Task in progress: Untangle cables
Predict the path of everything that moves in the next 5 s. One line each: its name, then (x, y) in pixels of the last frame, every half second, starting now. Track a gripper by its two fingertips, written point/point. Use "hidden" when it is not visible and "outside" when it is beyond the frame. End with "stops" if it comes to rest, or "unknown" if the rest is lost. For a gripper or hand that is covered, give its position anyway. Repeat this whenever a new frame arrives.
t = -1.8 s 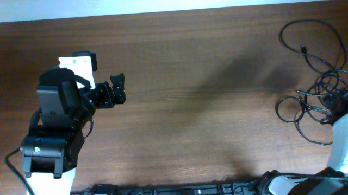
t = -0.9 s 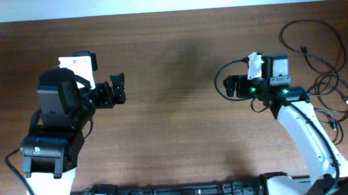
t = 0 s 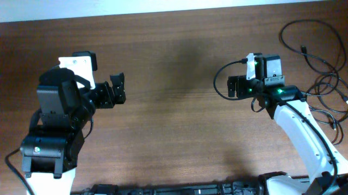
robot's left gripper: (90, 77)/(123, 75) (89, 77)/(123, 75) (90, 77)/(123, 75) (89, 77)/(123, 75) (89, 77)/(123, 75) (90, 77)/(123, 75) (89, 77)/(123, 75) (90, 77)/(123, 75) (90, 77)/(123, 75) (96, 86)/(126, 85) (96, 98)/(125, 100)
robot's right gripper: (228, 82)/(254, 80) (233, 78)/(260, 75) (236, 83)/(263, 80) (237, 93)/(264, 89) (240, 99)/(266, 96) (239, 109)/(265, 105) (241, 107)/(269, 103) stops

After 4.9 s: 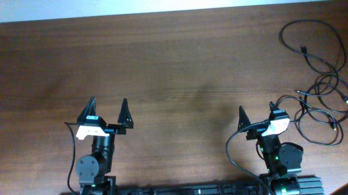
robot's left gripper: (95, 97)/(125, 99) (106, 118)/(132, 118) (100, 115)/(128, 115) (90, 117)/(118, 113) stops

